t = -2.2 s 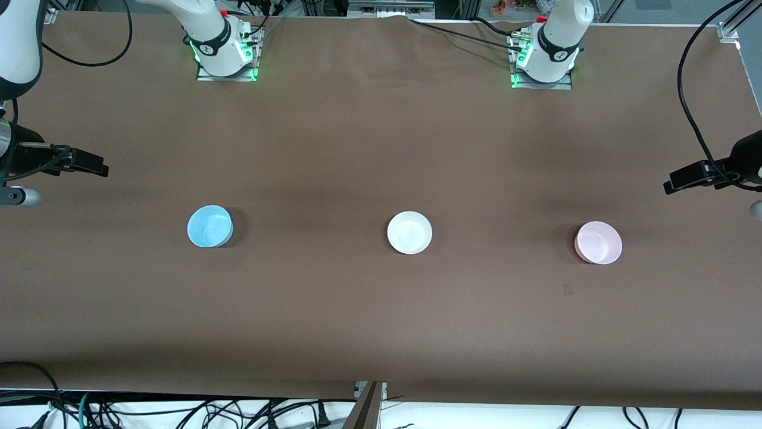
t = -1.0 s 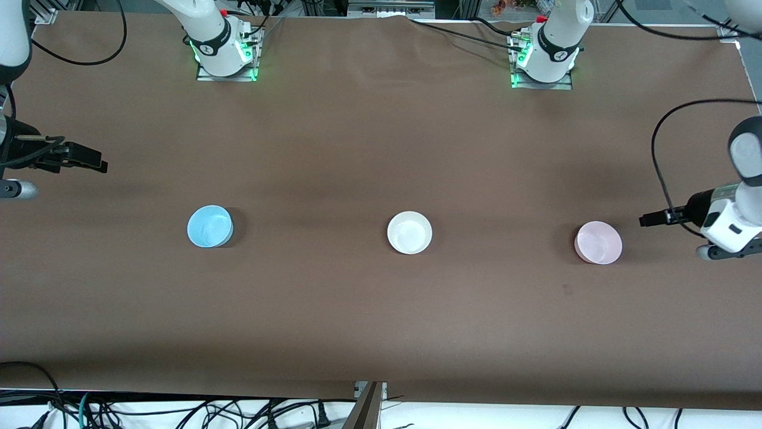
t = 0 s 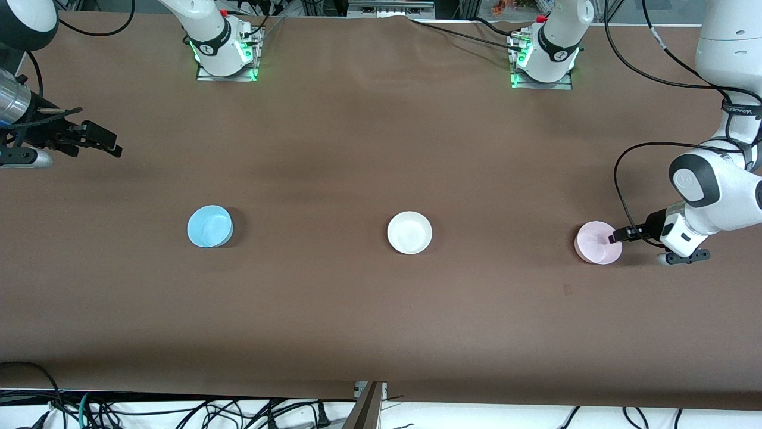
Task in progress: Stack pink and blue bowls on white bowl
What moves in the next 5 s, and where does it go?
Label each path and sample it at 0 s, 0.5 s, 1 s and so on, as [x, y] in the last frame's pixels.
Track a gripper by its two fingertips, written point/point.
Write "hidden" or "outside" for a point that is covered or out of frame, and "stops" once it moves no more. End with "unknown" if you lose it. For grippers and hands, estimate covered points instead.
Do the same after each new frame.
pink bowl: [598, 243] [590, 245] [549, 255] [454, 235] [407, 216] [407, 217] [408, 221] [409, 225] stops
robot's left gripper: [611, 240]/[630, 238] [614, 242]/[614, 242] [566, 253]/[567, 253] [467, 229]/[468, 229] [423, 211]/[423, 211] [425, 215]/[426, 215] [427, 219]/[428, 219] [427, 222]/[428, 222] [429, 225]/[430, 225] [428, 229]/[436, 229] [473, 247]/[503, 240]
robot's right gripper: [78, 153]/[118, 153] [65, 150]/[105, 152] [30, 136]/[70, 141] [22, 141]/[64, 143] [27, 145]/[69, 147] [75, 186]/[114, 186] [132, 224]/[167, 226] [149, 221]/[182, 223] [168, 220]/[199, 222] [172, 218]/[199, 219] [179, 219]/[199, 220]

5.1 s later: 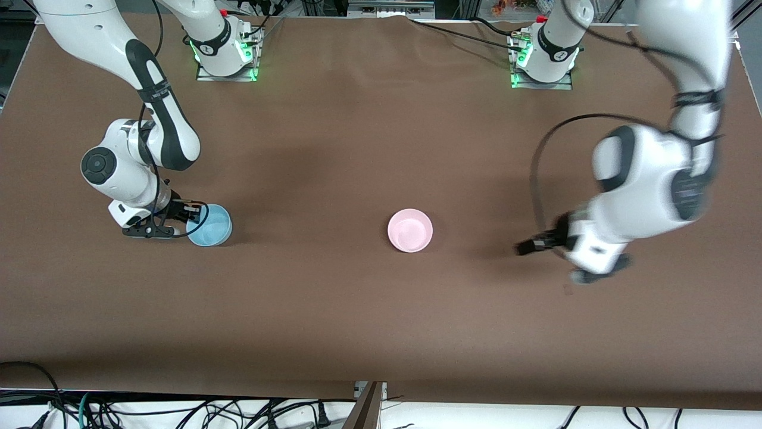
blue bowl: [210, 225] [217, 228] [252, 229] [334, 223] [388, 219] [413, 220] [417, 222] stops
robot's left gripper: [517, 250]/[547, 239] [645, 208]/[679, 196] [663, 174]/[707, 166] [658, 167]/[704, 161] [662, 158]/[709, 153] stops
robot's right gripper: [185, 220]/[197, 221] [190, 224]/[191, 224] [218, 229]/[219, 229] [313, 219]/[314, 219] [366, 212]/[367, 212] [393, 216]/[394, 216] [398, 218]/[399, 218] [394, 221]/[396, 221] [378, 227]/[397, 233] [317, 221]/[344, 231] [170, 203]/[209, 213]

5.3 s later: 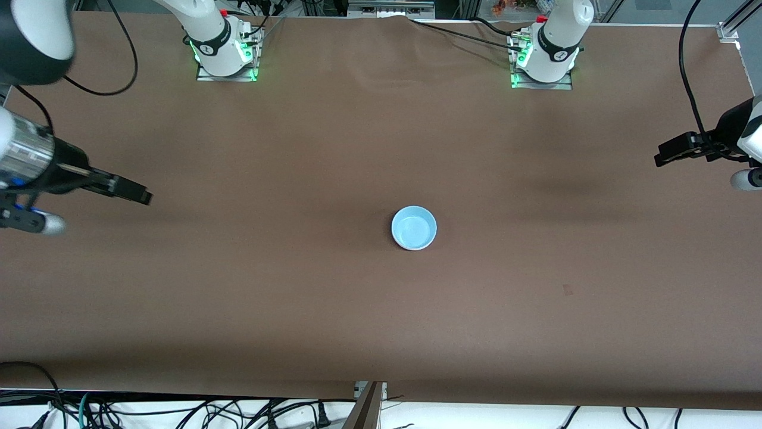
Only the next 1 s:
robot's right gripper: [106, 188]/[147, 199] [54, 163]/[94, 173] [63, 124]/[102, 136]

